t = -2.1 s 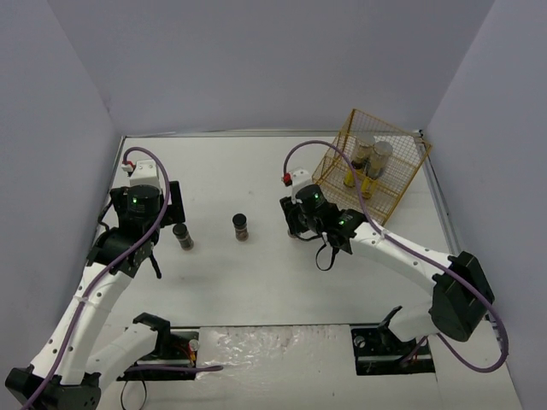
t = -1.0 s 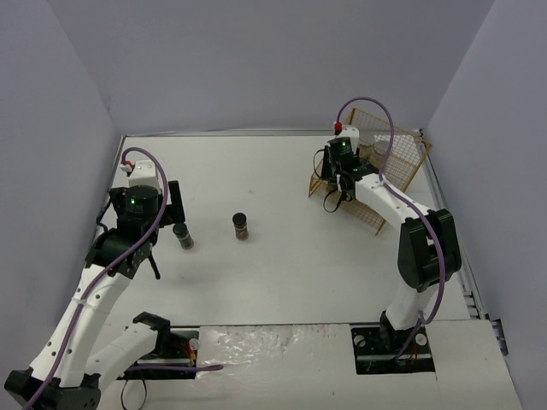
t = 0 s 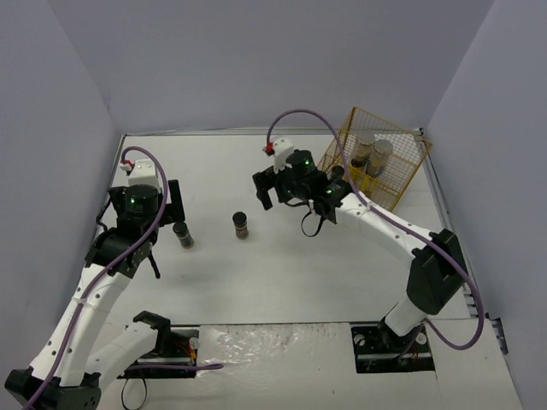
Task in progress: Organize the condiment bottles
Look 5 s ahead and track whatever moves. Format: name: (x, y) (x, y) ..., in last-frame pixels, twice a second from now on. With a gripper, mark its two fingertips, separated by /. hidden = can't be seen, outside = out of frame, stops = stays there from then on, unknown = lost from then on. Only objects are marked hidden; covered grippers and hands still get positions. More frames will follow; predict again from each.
black-capped brown spice bottle: (240, 226) (240, 226) (240, 226) (278, 214) (331, 190) hidden (354, 190) stops
black-capped grey spice bottle: (183, 237) (183, 237) (183, 237) (183, 237) (183, 237) (183, 237) (183, 237) (183, 237) (184, 236) (194, 232) (270, 213)
robot's left gripper: (140, 208)/(175, 204) (140, 208)/(175, 204) (140, 208)/(175, 204) (140, 208)/(175, 204) (140, 208)/(175, 204) (141, 208)/(176, 204) (152, 213)/(186, 210) (163, 227)/(195, 225) (167, 233)/(195, 229) (190, 229)/(200, 228) (268, 213)/(278, 216)
robot's right gripper: (256, 198)/(280, 182) (229, 239)/(246, 217) (233, 229)/(240, 220) (261, 214)/(269, 208) (347, 173)/(357, 174) (352, 185)/(362, 187) (347, 188)/(359, 190) (347, 173)/(374, 178) (353, 185)/(381, 189) (352, 194)/(380, 198) (353, 198)/(381, 201)

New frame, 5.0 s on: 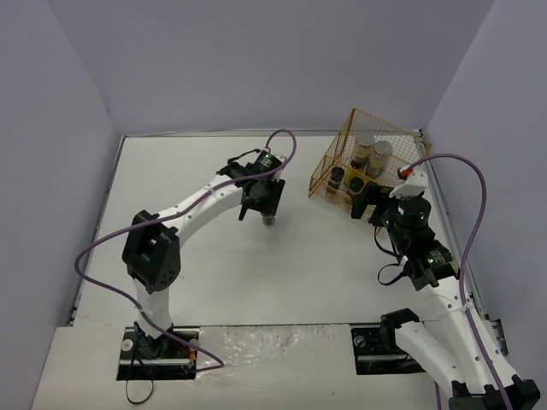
black-capped grey spice bottle: (268, 213) (286, 221) (286, 221) (286, 221) (286, 221) (315, 202) (379, 189) (370, 196) stops
robot's left gripper: (265, 212)/(274, 214) (278, 219)/(296, 226) (242, 190)/(272, 196) (142, 206)/(176, 200) (146, 212)/(179, 208) (146, 212)/(180, 208) (148, 213)/(182, 209) (148, 213)/(182, 209) (149, 213)/(182, 209) (148, 212)/(181, 208) (144, 198)/(178, 193)
robot's right gripper: (353, 198)/(381, 201) (350, 201)/(378, 203) (313, 205)/(340, 199) (275, 219)/(299, 208) (279, 220)/(289, 215) (311, 197)/(322, 195) (377, 186)/(388, 188) (368, 197)/(378, 200) (361, 192)/(385, 199) (396, 175)/(432, 185) (432, 224)/(472, 237)

